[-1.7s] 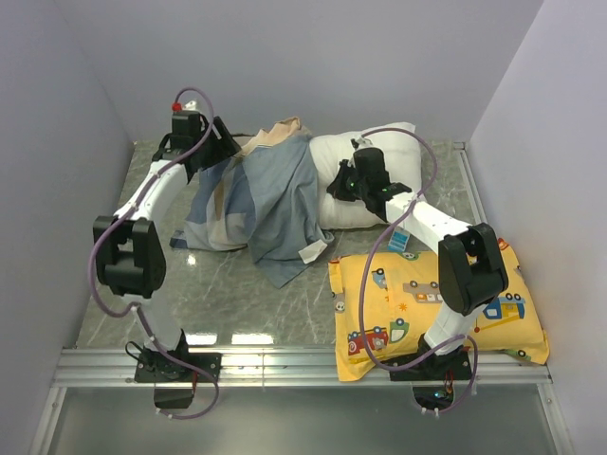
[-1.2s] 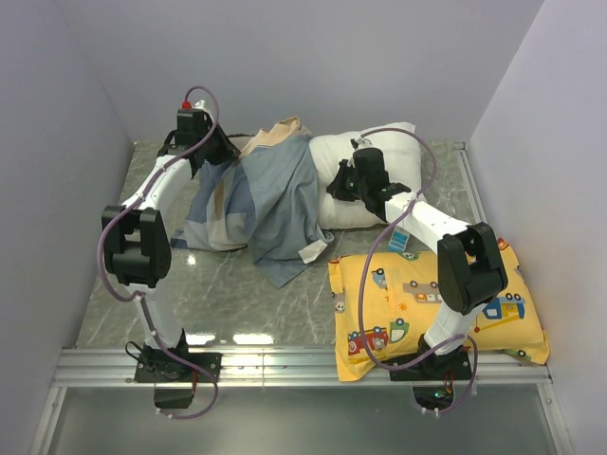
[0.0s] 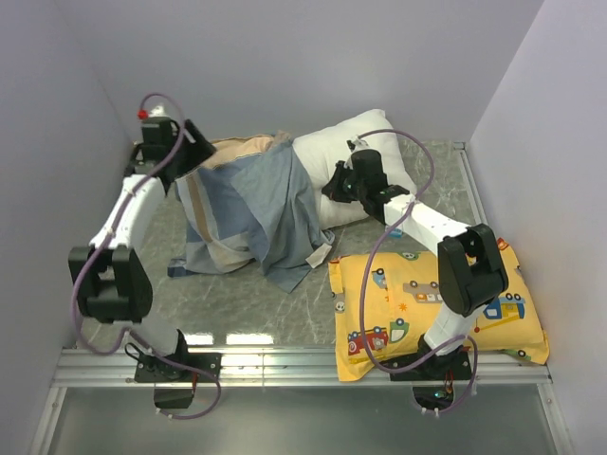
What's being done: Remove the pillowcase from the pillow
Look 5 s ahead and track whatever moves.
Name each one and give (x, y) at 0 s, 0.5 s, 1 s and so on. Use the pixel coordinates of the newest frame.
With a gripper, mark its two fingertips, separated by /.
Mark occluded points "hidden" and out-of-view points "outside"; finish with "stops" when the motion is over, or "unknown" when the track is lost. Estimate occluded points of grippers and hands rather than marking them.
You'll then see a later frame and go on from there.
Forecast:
white pillow: (313, 177) (310, 176) (306, 175) (311, 179) (314, 195) (308, 201) (310, 201) (312, 201) (313, 200) (313, 197) (313, 192)
blue-grey pillowcase: (252, 209) (252, 206) (251, 203) (249, 202) (245, 217) (241, 224) (242, 221) (230, 215) (215, 209) (215, 210) (220, 202)
robot's left gripper: (194, 162)/(213, 149) (242, 229)/(267, 223) (245, 234)/(245, 234) (227, 177)/(227, 177) (212, 158)/(212, 158) (201, 130)/(227, 119) (243, 211)/(276, 208) (254, 199)/(254, 199) (176, 206)/(176, 206) (188, 204)/(188, 204) (196, 184)/(199, 182)
robot's right gripper: (323, 191)/(323, 191) (323, 193)/(342, 195) (320, 215)/(338, 218) (335, 177)/(335, 177) (311, 163)/(311, 163) (304, 166)/(304, 166) (312, 166)/(312, 166) (321, 166)/(321, 166) (326, 163)/(326, 163) (292, 172)/(315, 167) (280, 203)/(283, 202)

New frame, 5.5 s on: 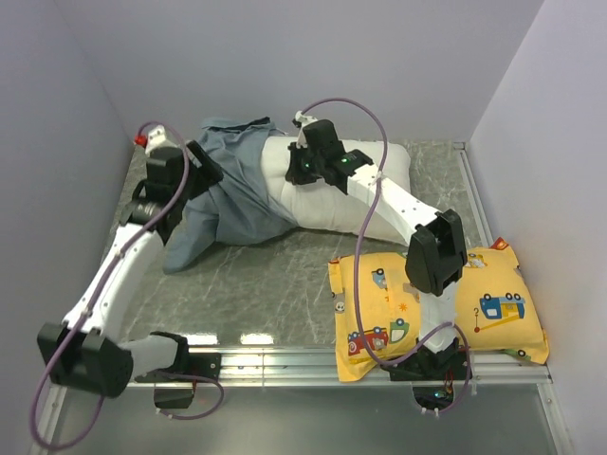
white pillow: (315, 183) (319, 185) (322, 188) (322, 197) (322, 199) (322, 199) (315, 198) stops
blue-grey pillowcase: (228, 191) (222, 187) (217, 185) (216, 194) (216, 197) (216, 197) (201, 211) (196, 220) stops
robot's left gripper: (194, 182)/(219, 167) (216, 208)/(216, 208) (146, 204)/(146, 204) (139, 185)/(157, 164) (220, 150)/(247, 142) (256, 148)/(272, 145) (200, 143)/(200, 143) (153, 156)/(153, 156) (192, 194)/(213, 179) (210, 227)/(218, 222) (214, 221)/(214, 221)
robot's right gripper: (287, 178)/(287, 178) (289, 179)/(289, 179) (323, 171)/(323, 171) (308, 208)/(308, 208) (304, 213)/(304, 213) (304, 214)/(304, 214) (306, 213)/(306, 213) (311, 211)/(311, 211) (306, 209)/(306, 209) (288, 210)/(302, 207) (238, 224)/(257, 213)

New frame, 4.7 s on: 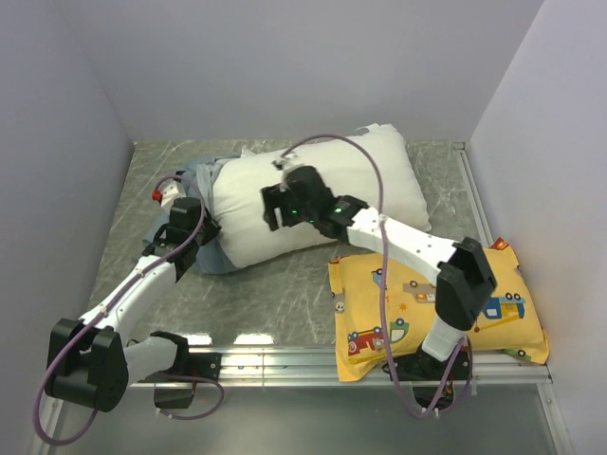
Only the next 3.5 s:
white pillow: (313, 194) (321, 191) (343, 182) (339, 180) (328, 171) (308, 183) (298, 192) (298, 192)
blue-grey pillowcase: (194, 218) (201, 218) (219, 216) (227, 215) (240, 216) (227, 225) (220, 226) (220, 226)
robot's left gripper: (214, 223)/(215, 223) (209, 220)/(209, 220) (188, 217)/(188, 217) (182, 208)/(182, 208) (219, 214)/(220, 214) (192, 220)/(210, 207) (183, 202)/(205, 191) (183, 191)/(208, 182)
robot's right gripper: (264, 217)/(287, 208) (255, 216)/(255, 216) (308, 193)/(308, 193) (316, 173)/(316, 173) (306, 143)/(306, 143) (241, 180)/(241, 180) (229, 195)/(246, 192) (317, 155)/(339, 154)

